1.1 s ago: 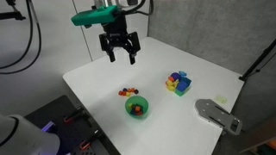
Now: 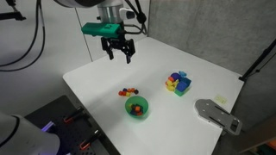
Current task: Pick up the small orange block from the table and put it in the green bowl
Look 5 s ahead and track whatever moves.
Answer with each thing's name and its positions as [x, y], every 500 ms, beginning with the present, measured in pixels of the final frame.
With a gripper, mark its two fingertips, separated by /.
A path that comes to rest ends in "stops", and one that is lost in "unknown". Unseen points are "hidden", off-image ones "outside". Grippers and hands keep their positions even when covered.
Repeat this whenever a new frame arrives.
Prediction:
gripper: [128, 63]/[113, 60] [125, 70]/[111, 65] [125, 78]/[112, 72] [126, 81]/[114, 76] [126, 83]/[116, 78] [129, 83]/[120, 78] [128, 83]/[120, 78] [128, 87]/[121, 81] [130, 89]/[124, 82] [132, 91]/[127, 84] [133, 92]/[128, 85]

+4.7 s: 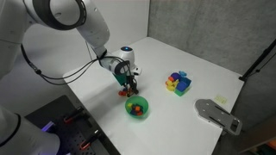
small orange block: [132, 90] hidden hidden hidden [133, 89] [135, 86] [137, 86] [138, 94] [136, 102] [134, 106] [134, 105]
gripper: [133, 91]/[128, 85] [133, 93]/[128, 86] [133, 93]/[128, 86] [134, 92]/[130, 85] [134, 90]/[132, 87] [137, 85]/[135, 83] [140, 87]/[138, 84] [143, 97]/[141, 94] [139, 105]/[135, 99] [142, 99]/[135, 89] [139, 85]/[131, 76]

